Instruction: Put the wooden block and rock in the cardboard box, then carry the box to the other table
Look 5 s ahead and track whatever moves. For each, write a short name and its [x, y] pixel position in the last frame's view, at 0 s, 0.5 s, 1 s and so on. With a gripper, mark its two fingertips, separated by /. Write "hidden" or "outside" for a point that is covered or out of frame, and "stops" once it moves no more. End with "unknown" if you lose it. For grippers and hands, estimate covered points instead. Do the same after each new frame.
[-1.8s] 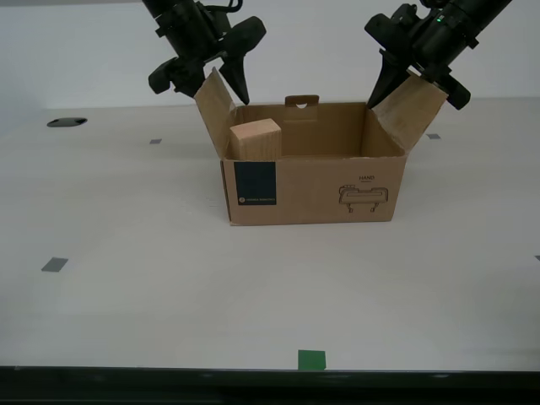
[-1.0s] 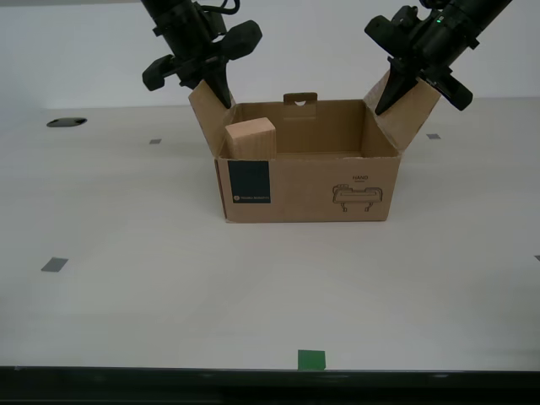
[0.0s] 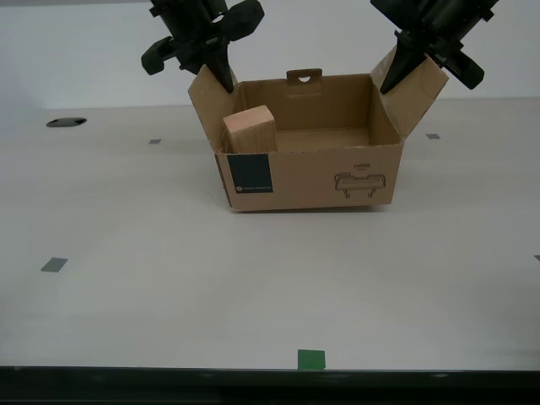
open cardboard box: [310, 135] [314, 123] [312, 120] stops
left gripper: [228, 94]/[231, 93] [229, 84]/[232, 83] [228, 75]/[231, 74] [227, 68]/[230, 68] [225, 69]/[229, 68] [224, 70]/[227, 69] [227, 67]/[230, 66] [224, 70]/[227, 69] stops
right gripper: [381, 94]/[386, 96] [386, 80]/[391, 83] [386, 81]/[391, 84] stops

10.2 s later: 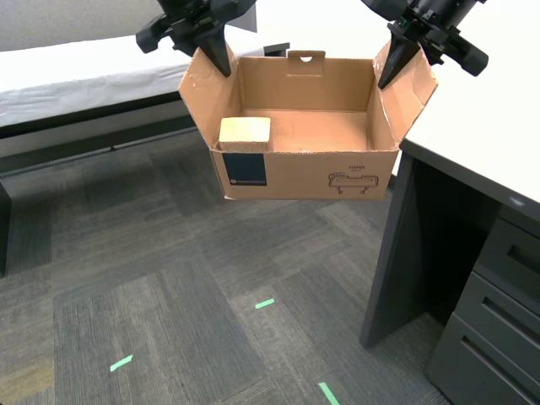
open cardboard box: [305, 123] [308, 123] [304, 122] [302, 121] [303, 121] [303, 121] [303, 121] [303, 123] [308, 126] [315, 138] [320, 143]
wooden block: [247, 151] [250, 151] [246, 150] [244, 149] [245, 149] [245, 149] [245, 150] [245, 152] [250, 157] [258, 170] [262, 178]
small rock: [303, 158] [305, 158] [303, 157] [302, 155] [302, 155] [302, 155] [302, 156] [303, 157] [307, 161] [315, 172] [319, 179]
left gripper: [225, 78]/[229, 77] [227, 78]/[230, 78] [226, 78]/[229, 77] [224, 77]/[228, 76] [224, 77]/[228, 76] [224, 77]/[228, 76] [224, 77]/[227, 76] [223, 80]/[226, 79] [225, 86]/[228, 85] [227, 101]/[231, 100] [228, 110]/[232, 110]

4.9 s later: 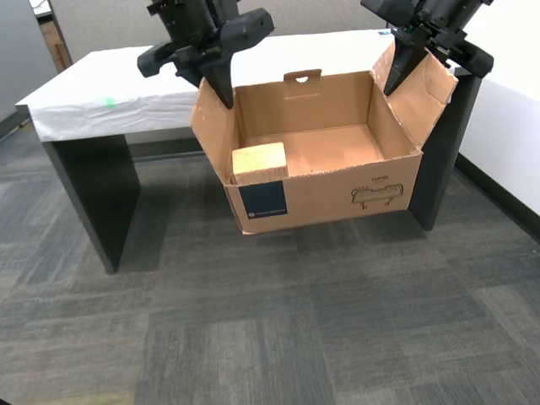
open cardboard box: [320, 143] [322, 143] [321, 141] [323, 141] [324, 139] [324, 137] [324, 136] [323, 134] [327, 133] stops
wooden block: [262, 177] [263, 181] [263, 179] [265, 178] [267, 176] [267, 175] [267, 173] [267, 170] stops
small rock: [318, 179] [321, 179] [321, 177] [322, 177] stops
left gripper: [228, 110]/[231, 109] [230, 113]/[234, 112] [233, 111]/[236, 110] [234, 110]/[237, 109] [235, 107]/[239, 106] [237, 105]/[241, 105] [239, 102]/[242, 101] [241, 99]/[244, 98] stops

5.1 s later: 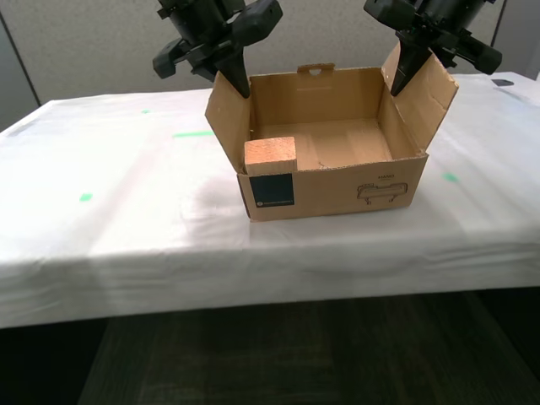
open cardboard box: [328, 137] [321, 135] [314, 134] [305, 126] [287, 88] [273, 94] [273, 121] [277, 119] [282, 117] [285, 124] [288, 136]
wooden block: [271, 170] [264, 169] [257, 167] [249, 160] [235, 128] [223, 124] [223, 142] [229, 145] [235, 146] [238, 146] [239, 145]
left gripper: [245, 99]/[248, 98] [236, 94]/[239, 93] [227, 90]/[230, 89] [216, 81]/[219, 80] [197, 56]/[201, 55] [195, 55]/[198, 54] [205, 78]/[208, 77] [204, 82]/[208, 82] [201, 83]/[217, 82] [193, 83]/[224, 81] [193, 85]/[225, 78]
right gripper: [392, 96]/[397, 99] [386, 96]/[390, 98] [379, 95]/[383, 98] [369, 85]/[374, 88] [346, 36]/[350, 39] [333, 56]/[337, 58] [334, 92]/[338, 94] [333, 79]/[337, 81] [331, 75]/[342, 75] [324, 73]/[360, 74] [321, 74]/[373, 76]

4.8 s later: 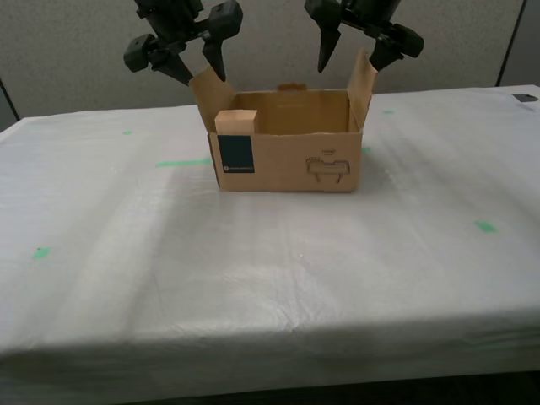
left gripper: [192, 87]/[224, 82] [195, 81]/[226, 73] [194, 78]/[225, 70] [193, 75]/[224, 68] [187, 71]/[218, 65] [176, 33]/[209, 26] outside outside outside [105, 60]/[148, 51] [109, 66]/[150, 59]
right gripper: [320, 73]/[370, 74] [324, 77]/[377, 78] [324, 77]/[377, 78] [324, 78]/[377, 78] [326, 75]/[378, 78] [330, 40]/[380, 51] outside outside outside [408, 22]/[463, 36] [404, 43]/[459, 57]

